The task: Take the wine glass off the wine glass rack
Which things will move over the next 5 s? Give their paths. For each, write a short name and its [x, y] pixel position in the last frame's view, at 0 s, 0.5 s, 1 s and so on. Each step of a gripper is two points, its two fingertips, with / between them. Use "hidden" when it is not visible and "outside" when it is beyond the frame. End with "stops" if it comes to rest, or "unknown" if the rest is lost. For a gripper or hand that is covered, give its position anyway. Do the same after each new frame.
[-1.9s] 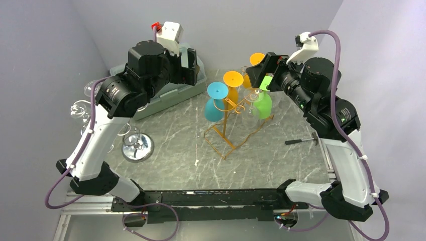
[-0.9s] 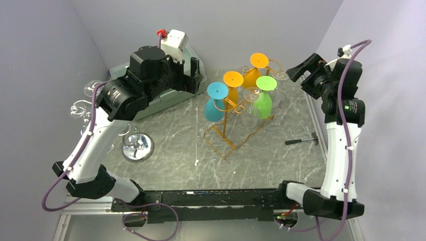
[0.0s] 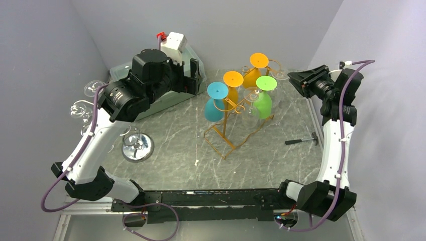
clear wine glass: [276, 90] [276, 90] [276, 90] [276, 90] [276, 90] [278, 90] [280, 90] [281, 89] [283, 87] [286, 86] [290, 83]
robot's left gripper: [178, 72]/[201, 78] [177, 71]/[201, 76] [176, 71]/[200, 76] [175, 70]/[199, 74] [174, 70]/[198, 74] [174, 70]/[198, 73] [174, 70]/[198, 73] [178, 71]/[201, 75] [179, 72]/[203, 77] [182, 73]/[205, 79] [199, 71]/[218, 80]
robot's right gripper: [290, 74]/[291, 78] [288, 76]/[289, 81] [285, 76]/[285, 79] [285, 76]/[285, 77] [286, 77]/[286, 77] [287, 77]/[287, 78] [289, 78]/[289, 78] [289, 77]/[289, 78] [290, 75]/[290, 75] [292, 76]/[292, 76] [299, 72]/[299, 72]

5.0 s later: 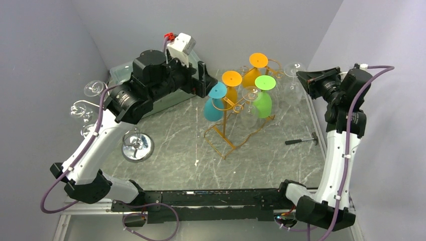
clear wine glass: [290, 85] [306, 61] [309, 45] [300, 37] [281, 37] [273, 37] [268, 37] [255, 36] [242, 35] [212, 38] [181, 42]
robot's left gripper: [197, 71]/[217, 80] [242, 56]/[257, 73] [273, 52]/[284, 72] [282, 45]/[294, 67] [277, 33]/[291, 51] [273, 28]/[284, 40] [277, 27]/[282, 31] [277, 29]/[277, 29] [246, 18]/[246, 18] [167, 5]/[167, 5] [142, 15]/[142, 15]
robot's right gripper: [299, 73]/[299, 73] [314, 52]/[314, 53] [320, 38]/[320, 38] [310, 32]/[310, 32] [284, 30]/[284, 30] [279, 33]/[279, 33] [279, 32]/[279, 33] [277, 28]/[279, 34] [272, 28]/[277, 36] [230, 38]/[236, 43] [206, 55]/[211, 56]

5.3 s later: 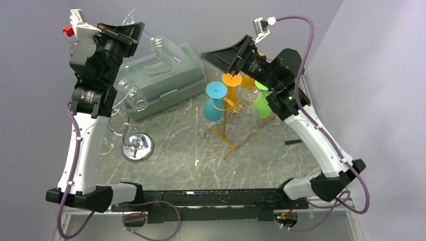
clear wine glass: [159, 45] [160, 45] [161, 46] [160, 45] [169, 43] [190, 31] [253, 20] [300, 44] [300, 85] [294, 99] [290, 105]
robot's left gripper: [142, 24]/[142, 24] [143, 24]/[143, 24] [144, 27]/[144, 27] [142, 29]/[142, 29] [142, 33]/[142, 30] [150, 39]/[152, 26] [174, 55]/[185, 51] [190, 75]/[206, 80] [189, 89]/[206, 99] [187, 92]/[204, 102] [187, 92]/[204, 103]
robot's right gripper: [202, 54]/[205, 54] [185, 59]/[190, 61] [174, 58]/[178, 60] [174, 52]/[175, 53] [172, 48]/[172, 49] [196, 32]/[196, 33] [250, 22]/[251, 22] [307, 41]/[308, 41] [300, 81]/[301, 82] [293, 96]/[294, 96] [291, 97]/[295, 100]

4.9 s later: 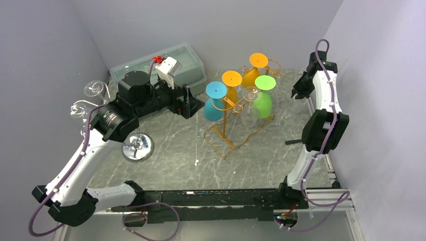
green plastic wine glass: [263, 98] [263, 98] [263, 98] [263, 98] [263, 98] [263, 98] [264, 96] [264, 95] [267, 97] [272, 99] [283, 98]
robot's left gripper: [187, 92]/[204, 103] [188, 92]/[204, 103] [189, 92]/[205, 103] [190, 93]/[206, 103] [190, 94]/[207, 102] [189, 93]/[206, 100] [188, 92]/[206, 99] [188, 92]/[206, 99] [189, 91]/[207, 98] [189, 91]/[207, 97] [197, 90]/[213, 97]
robot's right gripper: [292, 98]/[294, 99] [292, 93]/[299, 98] [298, 86]/[305, 92] [300, 81]/[309, 89] [281, 93]/[286, 102] [268, 87]/[271, 93] [271, 85]/[272, 89] [271, 85]/[271, 85] [274, 85]/[274, 85] [276, 88]/[276, 88] [286, 90]/[286, 90]

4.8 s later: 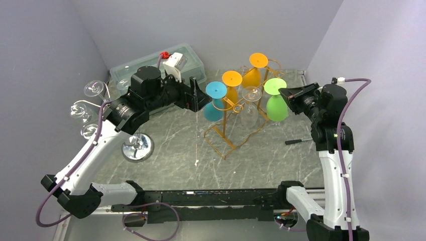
green plastic wine glass: [276, 101] [299, 91] [270, 66] [243, 43] [232, 41] [223, 42] [208, 31] [215, 24] [226, 29] [226, 28] [230, 30]
robot's left gripper: [194, 91]/[211, 98] [200, 83]/[216, 90] [216, 55]/[228, 61] [217, 49]/[225, 50] [220, 45]/[224, 46] [222, 47]/[222, 47] [206, 34]/[206, 34] [201, 26]/[201, 26] [210, 30]/[210, 30] [206, 31]/[206, 31] [195, 33]/[195, 33]
robot's right gripper: [281, 89]/[281, 90] [301, 82]/[301, 82] [278, 43]/[278, 43] [245, 42]/[246, 42] [234, 42]/[235, 42] [230, 42]/[232, 42] [253, 35]/[261, 36] [249, 37]/[250, 33] [241, 37]/[237, 30] [241, 37]/[233, 30] [241, 36]/[240, 35]

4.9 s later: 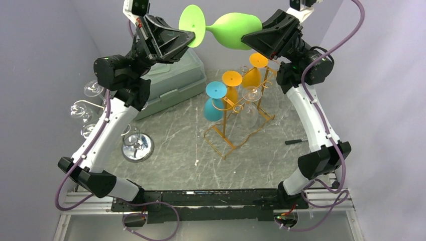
green plastic wine glass: [228, 30] [248, 26] [287, 30] [328, 89] [302, 128] [287, 136] [286, 137] [283, 136] stops
robot's left gripper: [196, 34]/[196, 34] [203, 46]/[188, 41] [186, 59]/[190, 62] [188, 78]/[200, 84] [187, 84]/[201, 92] [185, 86]/[200, 94] [185, 87]/[200, 95] [185, 88]/[200, 95] [185, 89]/[201, 95] [186, 94]/[203, 100] [184, 95]/[202, 102]
robot's right gripper: [241, 36]/[239, 34] [250, 41]/[250, 40] [283, 28]/[283, 28] [322, 88]/[323, 88] [294, 126]/[294, 126] [281, 129]/[281, 129] [279, 131]/[280, 131] [278, 126]/[286, 132] [285, 118]/[296, 125] [286, 115]/[297, 122] [282, 107]/[291, 114]

